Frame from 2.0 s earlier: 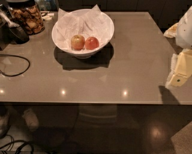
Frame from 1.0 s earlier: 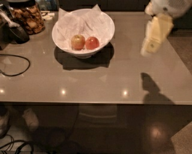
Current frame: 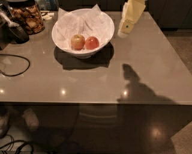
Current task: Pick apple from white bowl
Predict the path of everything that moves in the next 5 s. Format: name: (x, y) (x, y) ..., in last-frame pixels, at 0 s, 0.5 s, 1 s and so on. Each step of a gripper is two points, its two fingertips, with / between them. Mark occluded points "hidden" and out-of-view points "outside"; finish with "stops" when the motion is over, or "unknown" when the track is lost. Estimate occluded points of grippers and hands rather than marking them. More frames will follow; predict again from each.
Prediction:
robot gripper with yellow fingers: (122, 36)/(125, 25) (115, 37)/(118, 26) (109, 35)/(112, 25) (105, 34)/(107, 25) (100, 35)/(103, 26) (97, 37)/(99, 28) (95, 38)/(97, 29) (94, 41)/(96, 32) (93, 43)/(96, 34) stops

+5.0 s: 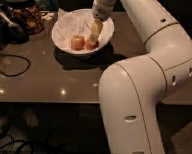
robot gripper with yellow fingers: (92, 44)/(95, 35) (91, 45)/(94, 35) (91, 47)/(94, 37) (90, 48)/(93, 38) (90, 49)/(92, 39) (89, 49)/(92, 39) (89, 49)/(92, 39) (89, 49)/(92, 41) (89, 47)/(91, 41) (89, 45)/(91, 39) (88, 43)/(91, 37)

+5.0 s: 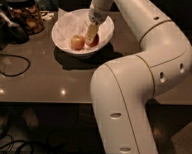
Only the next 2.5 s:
red apple: (92, 40) (89, 36) (86, 32) (83, 29) (79, 26) (77, 24)
robot gripper with yellow fingers: (88, 43)/(91, 37) (86, 40)/(89, 34) (83, 36)/(86, 30) (79, 34)/(82, 27) (76, 31)/(79, 24) (74, 29)/(77, 23)

